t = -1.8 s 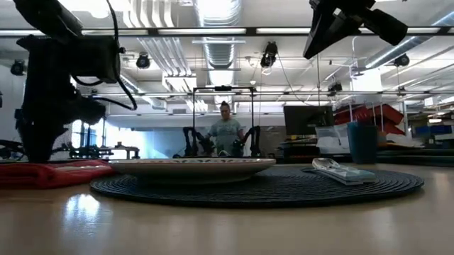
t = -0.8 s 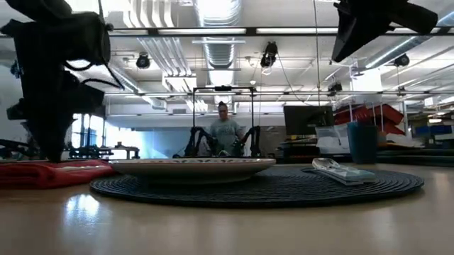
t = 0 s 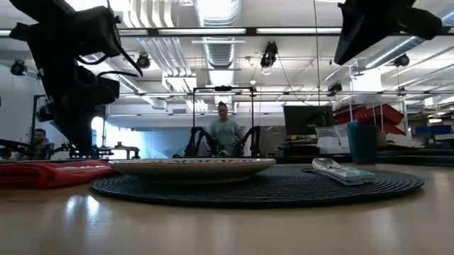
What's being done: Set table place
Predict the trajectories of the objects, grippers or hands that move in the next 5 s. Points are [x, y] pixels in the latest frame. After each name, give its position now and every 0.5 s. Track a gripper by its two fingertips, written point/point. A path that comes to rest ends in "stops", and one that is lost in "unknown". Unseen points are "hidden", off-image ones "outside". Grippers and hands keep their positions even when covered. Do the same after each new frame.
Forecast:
fork: [81, 167] [81, 167] [79, 168] [79, 168] [79, 168] [79, 168] [79, 168] [78, 169] [67, 169] [61, 164] [62, 166]
left gripper: [87, 156]/[89, 154] [79, 164]/[82, 163] [58, 168]/[65, 166] [57, 166]/[62, 165] [77, 152]/[81, 151] [78, 160]/[87, 158] [79, 169]/[92, 166] [81, 169]/[95, 167] [84, 169]/[93, 166] [91, 151]/[94, 149] [89, 152]/[93, 150]
right gripper: [335, 62]/[340, 64] [334, 87]/[338, 89] [333, 86]/[337, 89] [332, 81]/[336, 84] [328, 79]/[335, 89] [329, 84]/[342, 92] [331, 89]/[348, 95] [331, 89]/[348, 95] [338, 92]/[349, 98] [338, 92]/[349, 98] [335, 94]/[352, 101]

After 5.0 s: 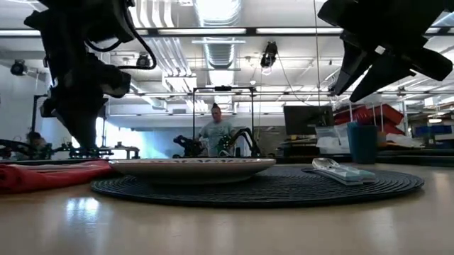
fork: [62, 166] [62, 166] [72, 163] [69, 147] [60, 141] [61, 148] [65, 158] [70, 169] stops
left gripper: [89, 152]/[93, 150] [83, 168]/[90, 166] [87, 168]/[93, 167] [87, 156]/[91, 154] [81, 151]/[88, 149] [82, 151]/[88, 149] [83, 151]/[89, 150] [85, 152]/[89, 150] [76, 164]/[79, 162] [57, 168]/[62, 166] [51, 169]/[57, 168]
right gripper: [335, 94]/[352, 101] [335, 94]/[352, 101] [338, 95]/[352, 101] [340, 96]/[351, 101] [337, 94]/[351, 100] [338, 95]/[350, 100] [342, 96]/[350, 100] [345, 97]/[350, 101] stops

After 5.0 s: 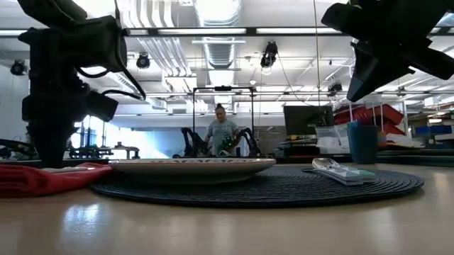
left gripper: [51, 169]/[57, 168] [60, 168]/[66, 167] [63, 166]/[69, 165] [67, 157]/[72, 156] [1, 167]/[8, 164] [0, 154]/[0, 152] [105, 60]/[108, 58] [142, 66]/[146, 65] [135, 99]/[138, 98] [128, 106]/[132, 106] [128, 108]/[131, 107]
right gripper: [348, 98]/[352, 101] [348, 98]/[352, 101] [348, 98]/[352, 101] [348, 98]/[353, 102] [349, 98]/[353, 102] [350, 99]/[354, 103] [335, 35]/[339, 38] [337, 20]/[340, 22] [339, 54]/[347, 54] [333, 98]/[349, 95] [339, 130]/[359, 128]

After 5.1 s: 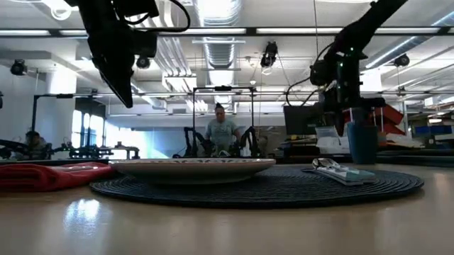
teal cup: [362, 142] [367, 143] [354, 115] [353, 129] [341, 136] [334, 141] [331, 141] stops
left gripper: [128, 108]/[131, 107] [129, 107]/[133, 106] [132, 106]/[135, 105] [135, 105]/[138, 104] [135, 105]/[138, 104] [135, 105]/[138, 104] [135, 105]/[138, 104] [134, 104]/[138, 103] [132, 92]/[135, 90] [151, 106]/[154, 104] [181, 139]/[185, 137]
right gripper: [340, 136]/[361, 135] [353, 147]/[361, 145] [337, 115]/[345, 113] [334, 130]/[341, 129] [324, 136]/[332, 136] [318, 142]/[327, 142] [312, 132]/[321, 133] [302, 107]/[311, 109] [286, 68]/[293, 72] [298, 79]/[303, 82] [341, 129]/[347, 131]

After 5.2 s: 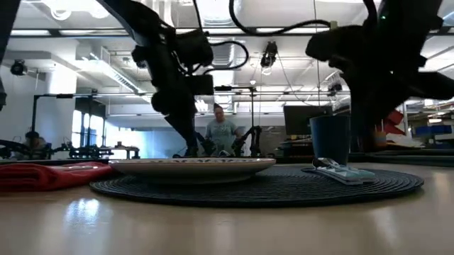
round dark placemat: [257, 186] [258, 186] [260, 185] [265, 185] [267, 184] stops
white patterned plate: [192, 170] [193, 170] [195, 170] [199, 170] [202, 170] [204, 170] stops
knife with pale blue handle: [337, 176] [338, 176] [339, 176] [342, 176] [344, 175] stops
left gripper: [193, 151]/[196, 149] [191, 159]/[196, 158] [192, 165]/[197, 164] [197, 166]/[202, 165] [194, 164]/[199, 164] [191, 163]/[196, 162] [190, 153]/[194, 152] [183, 101]/[186, 100] [130, 55]/[137, 51] [98, 74]/[119, 63] [94, 80]/[117, 68]
right gripper: [362, 149]/[367, 151] [370, 164]/[376, 166] [377, 177]/[383, 179] [380, 177]/[386, 179] [381, 175]/[387, 177] [382, 173]/[388, 175] [377, 159]/[383, 160] [350, 91]/[355, 94] [319, 44]/[323, 47] [298, 116]/[307, 122] [277, 147]/[294, 158]

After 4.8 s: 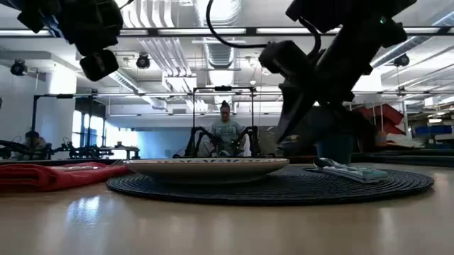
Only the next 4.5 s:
left gripper: [92, 79]/[116, 68] [96, 81]/[119, 69] [96, 81]/[120, 69] [96, 81]/[120, 69] [96, 81]/[120, 69] [96, 81]/[120, 69] [96, 84]/[120, 72] [106, 100]/[132, 87] [149, 120]/[176, 107] [171, 142]/[201, 142]
right gripper: [277, 142]/[292, 154] [277, 154]/[297, 164] [281, 156]/[295, 165] [281, 159]/[292, 167] [280, 159]/[289, 166] [279, 159]/[289, 165] [278, 156]/[287, 161] [290, 147]/[297, 148] [338, 153]/[343, 156] [377, 167]/[383, 169]

